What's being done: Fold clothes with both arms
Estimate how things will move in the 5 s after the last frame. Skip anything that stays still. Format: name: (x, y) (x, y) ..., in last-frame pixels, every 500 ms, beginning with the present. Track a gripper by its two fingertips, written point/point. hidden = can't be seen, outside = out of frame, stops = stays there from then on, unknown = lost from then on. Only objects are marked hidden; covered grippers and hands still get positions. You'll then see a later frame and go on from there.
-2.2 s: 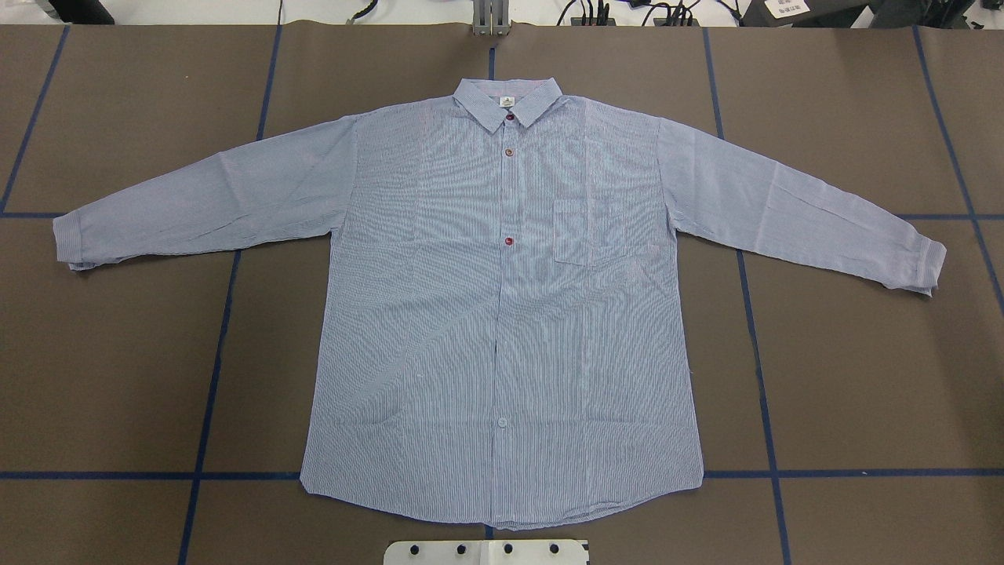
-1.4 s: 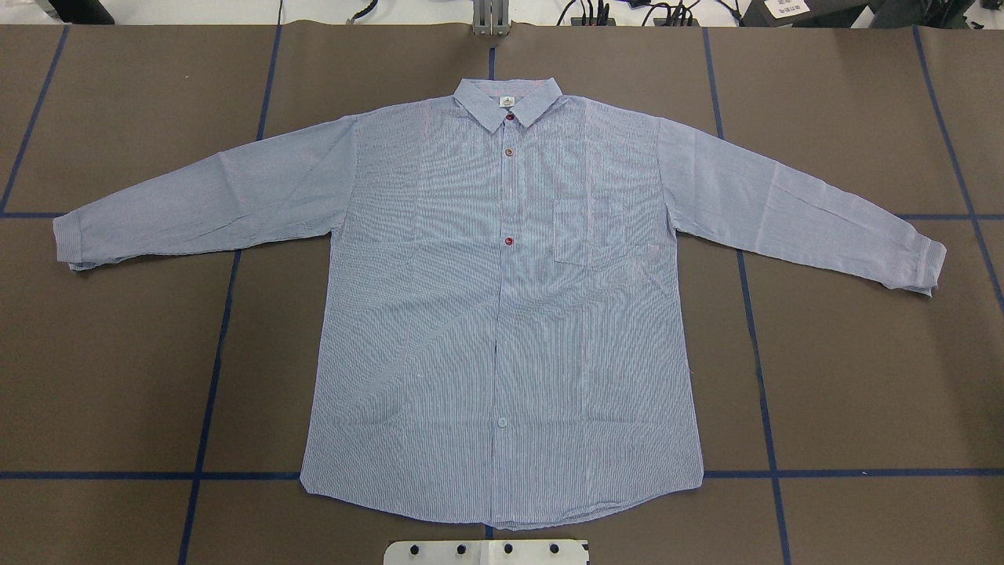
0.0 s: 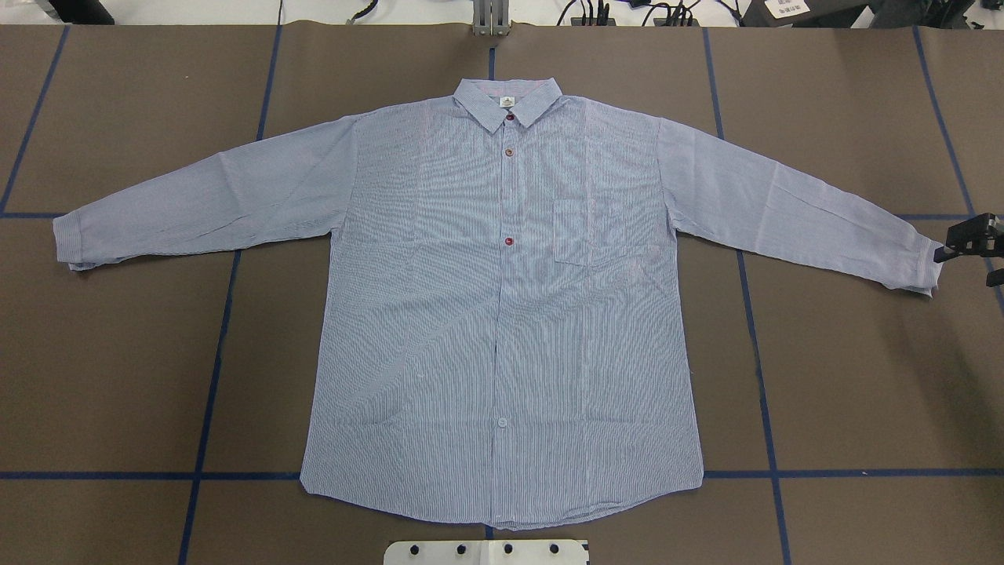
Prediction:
blue striped shirt: (502, 286) (502, 286) (502, 286) (502, 286) (502, 286) (502, 286) (500, 286) (493, 286) (480, 288) (475, 290) (471, 292)
robot's right gripper: (938, 257)/(987, 279) (916, 257)/(961, 279) (903, 269)/(946, 291) (904, 272)/(942, 291) (906, 273)/(933, 287) (915, 272)/(915, 272) (901, 243)/(901, 243) (759, 194)/(759, 194) (611, 151)/(611, 151) (484, 145)/(484, 145) (410, 164)/(410, 164)

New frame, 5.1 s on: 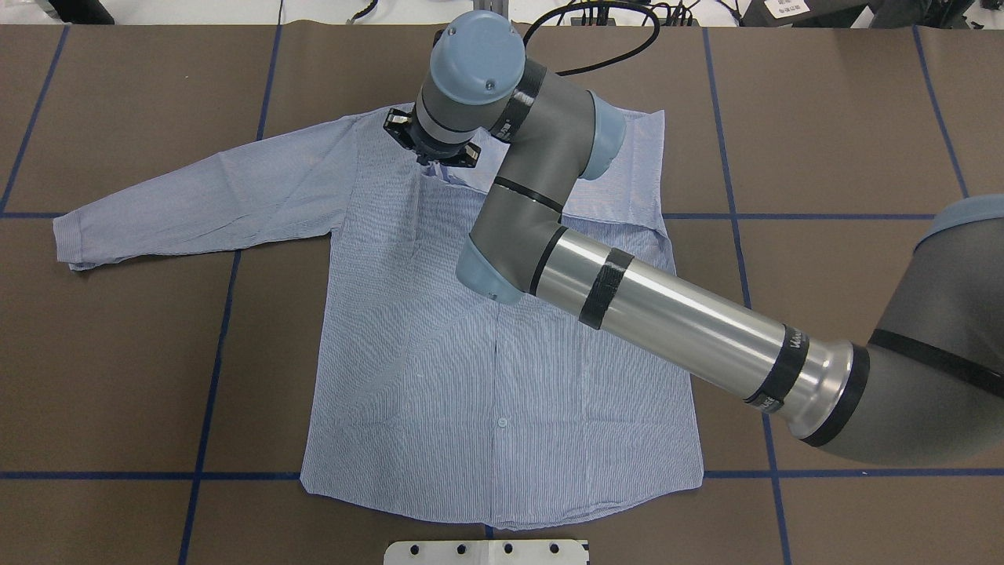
blue striped shirt: (471, 292) (469, 293) (469, 293) (469, 293) (469, 293) (469, 293) (469, 293) (473, 293) (481, 295) (492, 301) (500, 307)
robot's left gripper: outside outside outside/(15, 163) (38, 206)/(85, 207) (43, 234)/(80, 231) (47, 249)/(78, 245) (58, 256)/(78, 253) (103, 219)/(104, 219) (212, 133)/(212, 133) (396, 140)/(396, 140) (532, 175)/(533, 175)
robot's right gripper: (406, 166)/(406, 166) (393, 160)/(419, 172) (404, 148)/(456, 178) (507, 141)/(557, 172) (590, 127)/(642, 156) (601, 118)/(654, 146) (603, 115)/(655, 143) (615, 111)/(668, 141) (667, 119)/(719, 146) (730, 127)/(783, 149) (752, 139)/(805, 159)

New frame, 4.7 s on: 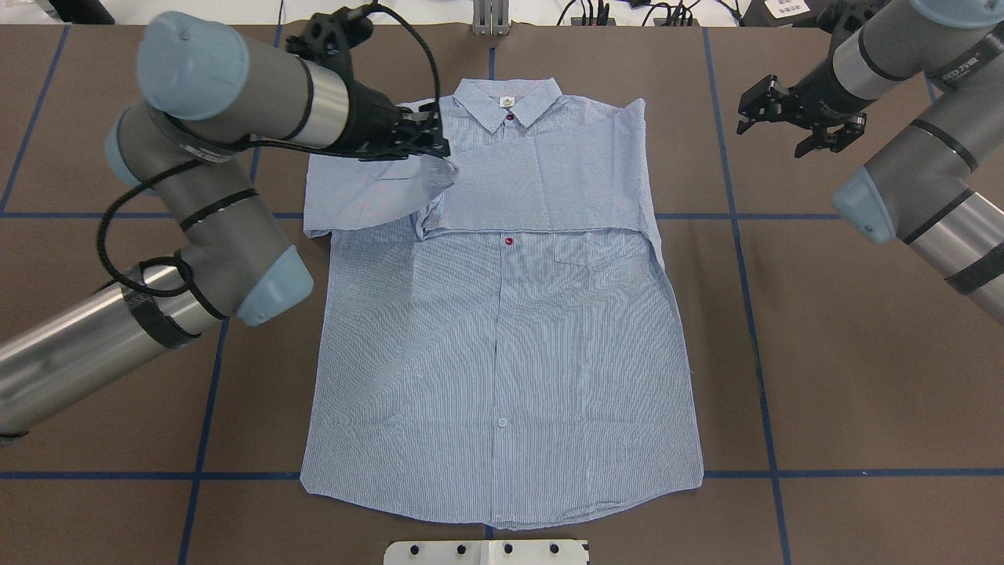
robot's left gripper: (461, 152)/(462, 152) (555, 187)/(555, 187) (586, 193)/(587, 192) (598, 191)/(609, 186) (604, 199)/(652, 174) (513, 232)/(565, 212) (464, 233)/(514, 220) (436, 219)/(486, 207) (424, 212)/(476, 201) (414, 219)/(466, 208) (412, 221)/(464, 210)
robot's right gripper: (743, 132)/(796, 153) (755, 141)/(809, 161) (760, 146)/(813, 164) (762, 148)/(815, 166) (768, 154)/(822, 174) (756, 216)/(809, 245) (707, 317)/(756, 356) (689, 404)/(733, 447) (682, 436)/(722, 477) (671, 443)/(706, 480) (682, 463)/(689, 471)

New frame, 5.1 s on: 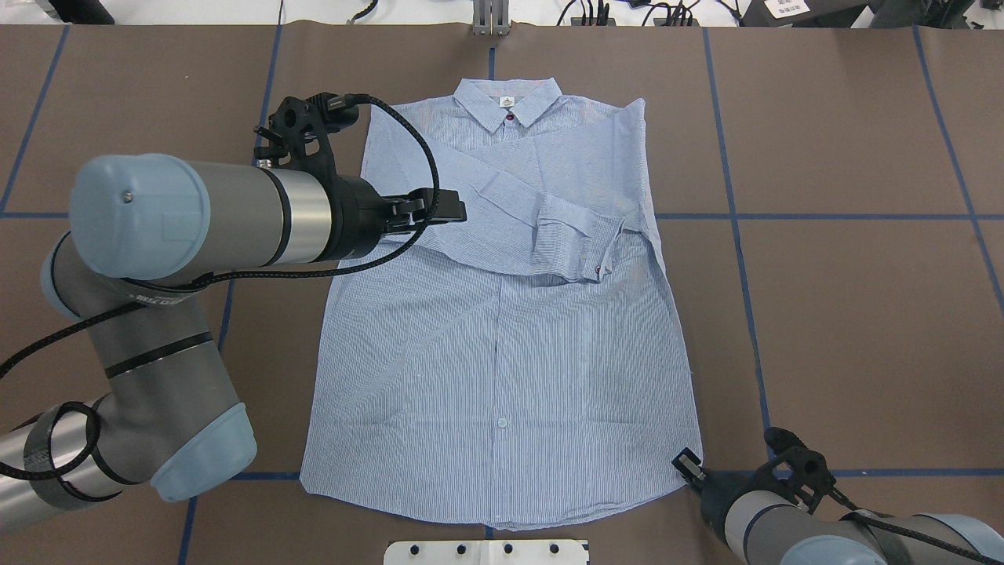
robot's left gripper: (410, 223)/(461, 211) (370, 243)/(420, 230) (345, 313)/(394, 296) (339, 340)/(389, 323) (321, 379)/(371, 361) (296, 405)/(343, 389) (299, 447)/(342, 432) (298, 464)/(338, 450) (298, 474)/(331, 462) (301, 488)/(328, 478) (301, 491)/(310, 487)

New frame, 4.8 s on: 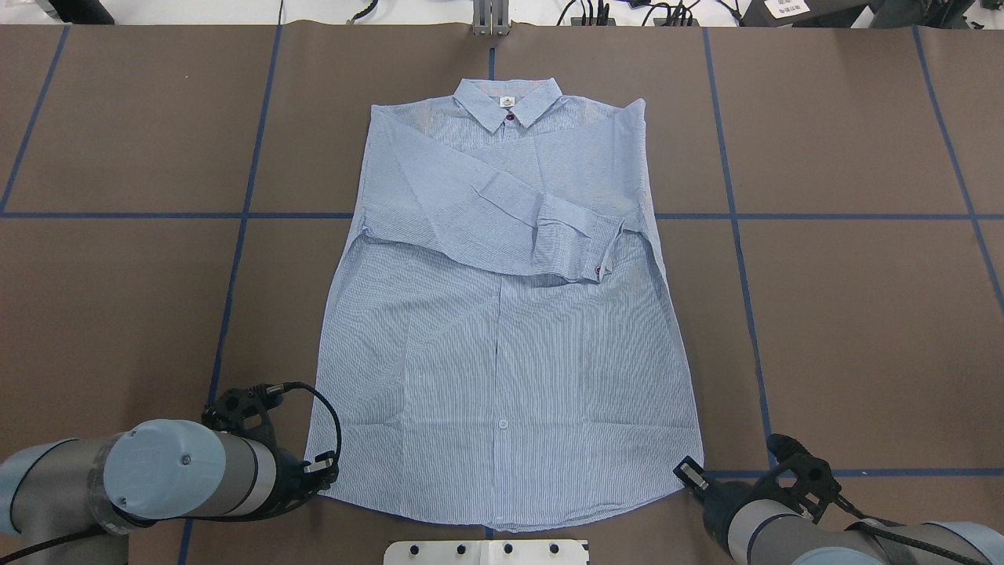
blue striped shirt: (504, 312) (504, 312) (504, 312) (504, 312) (504, 312) (504, 312) (504, 312) (504, 312) (504, 312) (506, 290) (508, 259)
robot's left gripper: (305, 491)/(321, 485) (295, 492)/(295, 492) (295, 497)/(302, 494) (294, 498)/(311, 493) (296, 488)/(312, 484) (297, 487)/(312, 483) (297, 487)/(314, 483) (300, 486)/(311, 483) (309, 474)/(310, 474) (326, 461)/(327, 461) (345, 346)/(345, 346)
robot's right gripper: (687, 476)/(687, 477) (687, 476)/(688, 476) (689, 474)/(690, 475) (690, 473)/(690, 473) (690, 472)/(690, 473) (690, 473)/(690, 473) (690, 473)/(691, 474) (691, 473)/(691, 474) (693, 473)/(694, 473) (710, 466)/(710, 466) (704, 386)/(704, 387)

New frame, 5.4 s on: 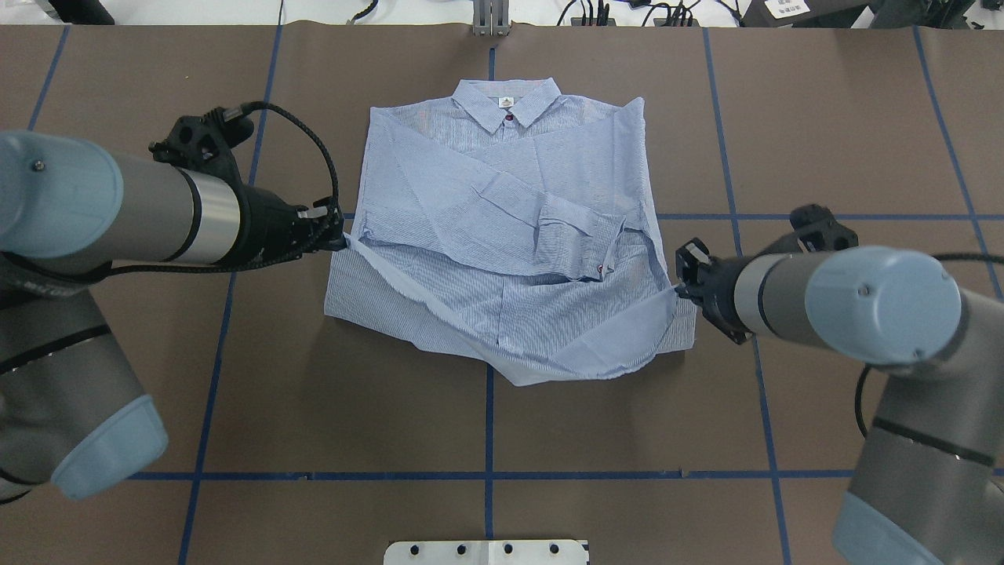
blue striped shirt: (510, 235) (506, 205) (505, 194) (504, 185) stops
robot's left gripper: (341, 245)/(342, 244) (314, 163)/(315, 162) (310, 120)/(310, 120) (333, 99)/(333, 99) (344, 100)/(344, 100) (333, 105)/(334, 104) (323, 105)/(349, 93) (314, 99)/(361, 76) (308, 100)/(355, 76) (304, 101)/(352, 78) (291, 104)/(338, 82)
robot's right gripper: (683, 292)/(683, 292) (699, 173)/(700, 173) (686, 104)/(686, 105) (658, 70)/(659, 70) (655, 86)/(655, 86) (644, 101)/(649, 107) (631, 86)/(656, 117) (648, 122)/(678, 161) (668, 196)/(700, 239) (660, 227)/(692, 267) (658, 237)/(679, 264)

